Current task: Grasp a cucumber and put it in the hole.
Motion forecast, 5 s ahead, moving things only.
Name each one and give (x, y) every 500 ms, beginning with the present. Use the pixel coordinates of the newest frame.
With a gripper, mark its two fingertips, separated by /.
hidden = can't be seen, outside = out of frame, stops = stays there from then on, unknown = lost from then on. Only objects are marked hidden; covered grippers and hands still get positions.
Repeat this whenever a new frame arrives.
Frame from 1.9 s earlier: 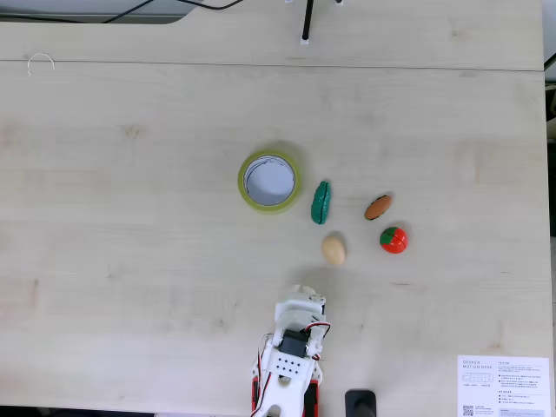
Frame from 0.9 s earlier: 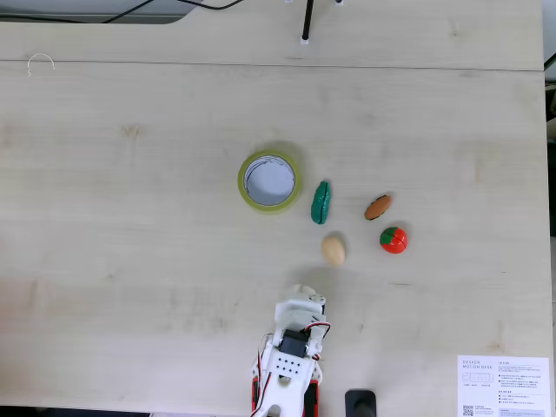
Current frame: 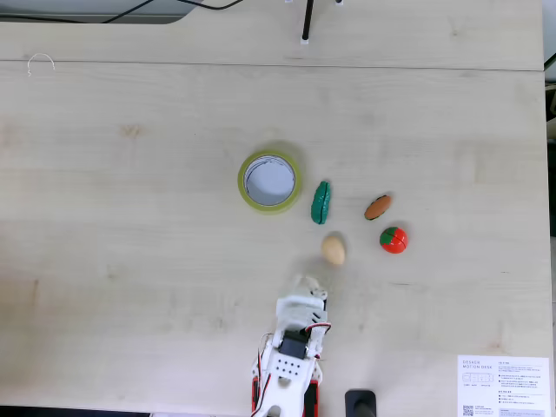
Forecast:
gripper: (309, 279)/(309, 279) (313, 265)/(314, 265) (324, 229)/(325, 229) (314, 219)/(348, 218) (306, 217)/(349, 213) (308, 208)/(360, 204) (310, 208)/(360, 204) (312, 203)/(358, 200) (312, 205)/(346, 203) (313, 210)/(332, 209) (317, 210)/(327, 210)

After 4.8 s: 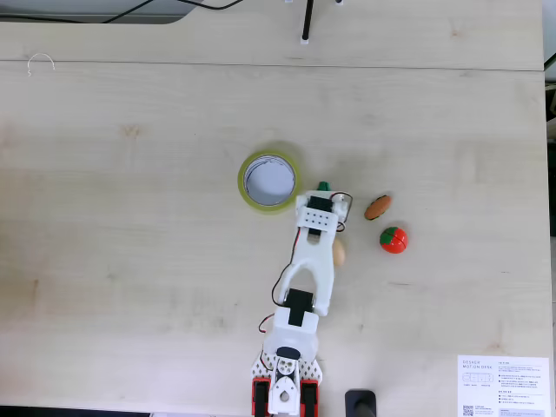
green toy cucumber: (321, 202) (321, 204) (327, 197) (310, 190) (279, 184) (264, 179) (265, 182) stops
gripper: (317, 211)/(329, 210) (317, 211)/(326, 211) (325, 203)/(333, 203) (325, 192)/(335, 192) (273, 185)/(282, 183) (260, 181)/(268, 178) (260, 179)/(276, 172) (260, 179)/(300, 164) (261, 175)/(300, 161) (290, 206)/(325, 199) (312, 248)/(332, 249)

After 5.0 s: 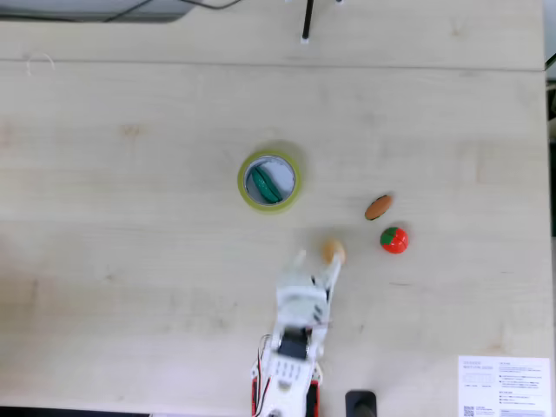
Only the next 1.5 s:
gripper: (312, 248)/(332, 249) (316, 267)/(328, 269) (309, 289)/(309, 289) (302, 289)/(302, 289)

